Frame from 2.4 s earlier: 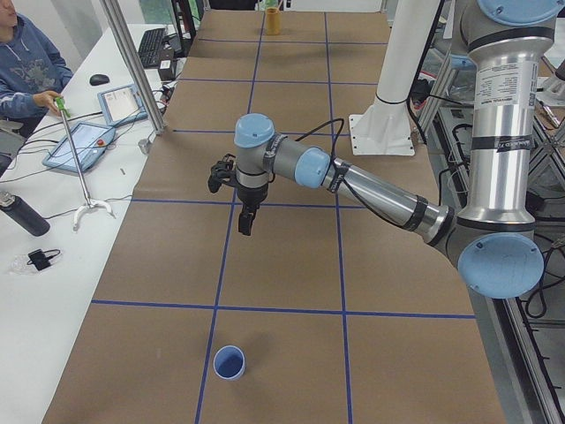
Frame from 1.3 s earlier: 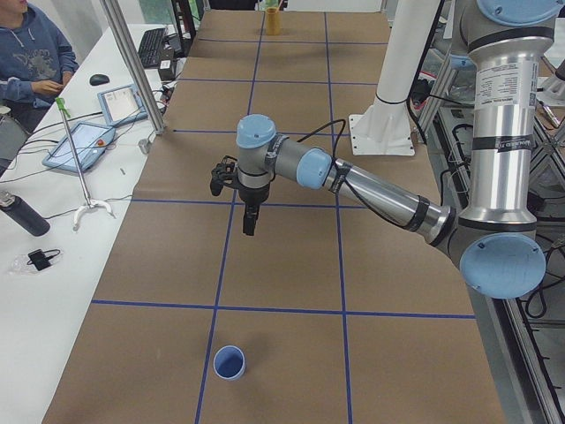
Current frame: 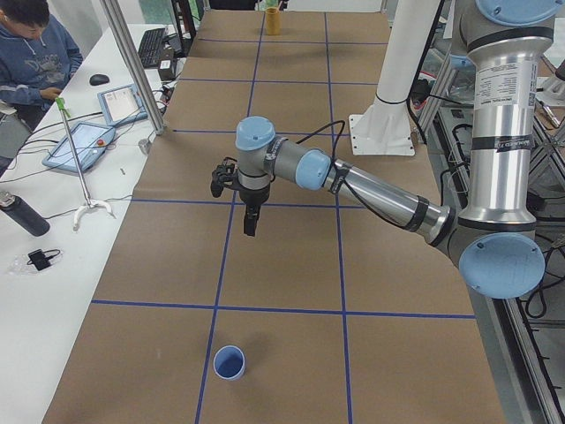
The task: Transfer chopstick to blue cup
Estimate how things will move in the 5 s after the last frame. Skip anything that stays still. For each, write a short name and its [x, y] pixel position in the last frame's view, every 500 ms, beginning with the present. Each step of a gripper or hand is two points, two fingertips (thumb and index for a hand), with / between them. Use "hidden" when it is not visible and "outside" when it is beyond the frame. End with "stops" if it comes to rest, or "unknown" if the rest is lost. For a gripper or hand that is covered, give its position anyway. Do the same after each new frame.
human hand on the left: [58, 89]/[62, 94] [50, 70]/[54, 72] [42, 50]/[46, 51] [35, 35]/[39, 34] [33, 35]/[38, 35] [32, 36]/[37, 36] [37, 42]/[42, 44] [45, 52]/[52, 55] [54, 61]/[62, 67] [55, 71]/[63, 77] [55, 77]/[63, 82]
human hand on the right: outside outside outside [71, 70]/[72, 75] [71, 70]/[72, 75] [71, 70]/[72, 75] [68, 68]/[69, 75] [65, 66]/[64, 74] [62, 64]/[58, 73] [64, 68]/[60, 77] [66, 72]/[62, 80]
robot's left gripper: [251, 235]/[257, 210] [248, 262]/[258, 236] [232, 307]/[246, 278] [216, 352]/[226, 318] [226, 383]/[233, 346] [232, 394]/[237, 356] [228, 404]/[232, 366] [233, 412]/[234, 374] [233, 402]/[233, 379] [230, 373]/[230, 371] [217, 303]/[216, 301]

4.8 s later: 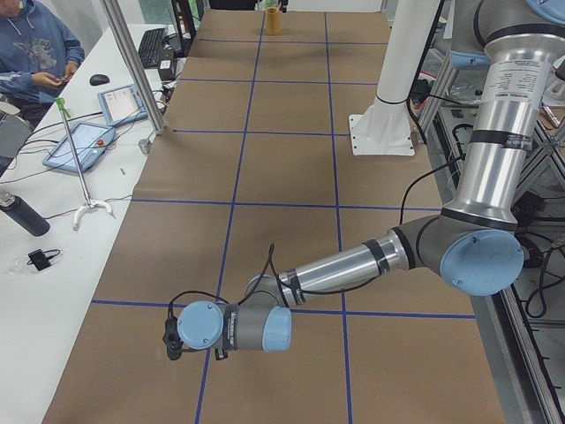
robot's left gripper: [224, 338]/[224, 336] [215, 241]/[215, 239] [246, 153]/[246, 152] [263, 122]/[263, 122] [257, 115]/[257, 114] [253, 121]/[253, 121] [250, 121]/[249, 113] [246, 122]/[244, 106] stops
robot's right gripper: [285, 14]/[284, 7] [285, 13]/[284, 7] [285, 13]/[283, 7] [284, 14]/[282, 8] [285, 16]/[282, 9] [285, 16]/[283, 10] [286, 16]/[283, 10] [287, 2]/outside outside outside [282, 1]/outside

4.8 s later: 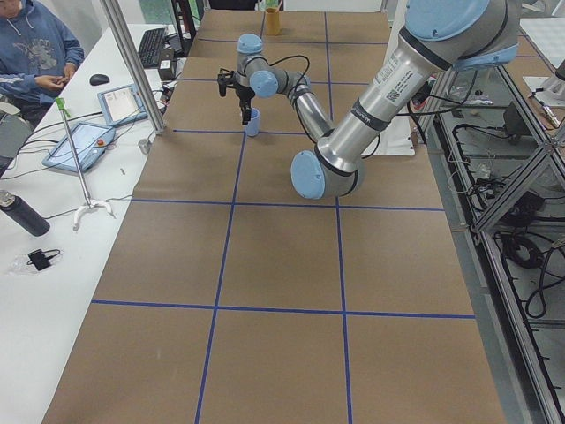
pink chopstick: hidden hidden hidden hidden [268, 12] [265, 12] [261, 11] [258, 33] [256, 60] [257, 76] [258, 92]
robot's left gripper: [245, 125]/[243, 108] [245, 125]/[243, 108] [245, 125]/[243, 108] [245, 124]/[243, 108] [245, 125]/[243, 108] [245, 126]/[242, 110] [243, 141]/[244, 124] [238, 163]/[244, 146] [233, 174]/[241, 157] stops
robot's right gripper: [282, 0]/outside [282, 3]/outside [282, 3]/[283, 1] outside outside outside outside [257, 14]/[258, 14] [259, 46]/[260, 46] [262, 64]/[263, 64] [263, 79]/[264, 79]

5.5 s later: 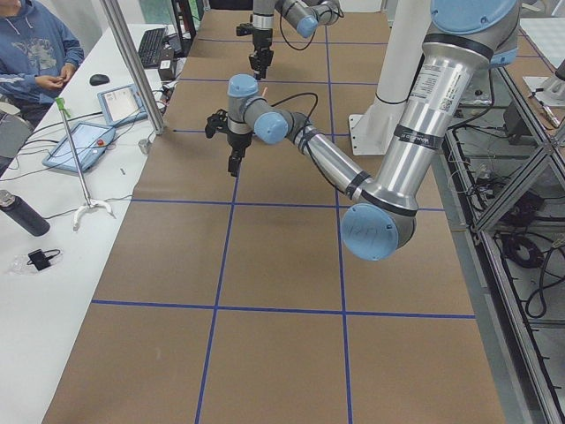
human hand on the right: [63, 73]/[62, 82] [62, 72]/[62, 81] [61, 71]/[62, 80] [61, 71]/[62, 79] [62, 71]/[61, 79] [62, 71]/[60, 80] [62, 71]/[60, 79] [62, 69]/[60, 78] [62, 67]/[61, 76] [91, 55]/[94, 60] [127, 39]/[134, 40]
robot's left gripper: [234, 176]/[242, 159] [236, 180]/[243, 163] [237, 195]/[246, 176] [229, 223]/[241, 202] [226, 237]/[236, 212] [230, 246]/[237, 218] [230, 243]/[237, 216] [230, 244]/[237, 217] [232, 246]/[239, 219] [229, 245]/[238, 218] [228, 241]/[236, 214]
robot's right gripper: [257, 79]/[262, 77] [253, 51]/[265, 49] [264, 32]/[271, 28] [276, 21]/[278, 14] [281, 17]/[282, 11] [282, 13]/[282, 7] [282, 12]/[282, 7] [282, 13]/[282, 8] [283, 16]/[282, 10] stops

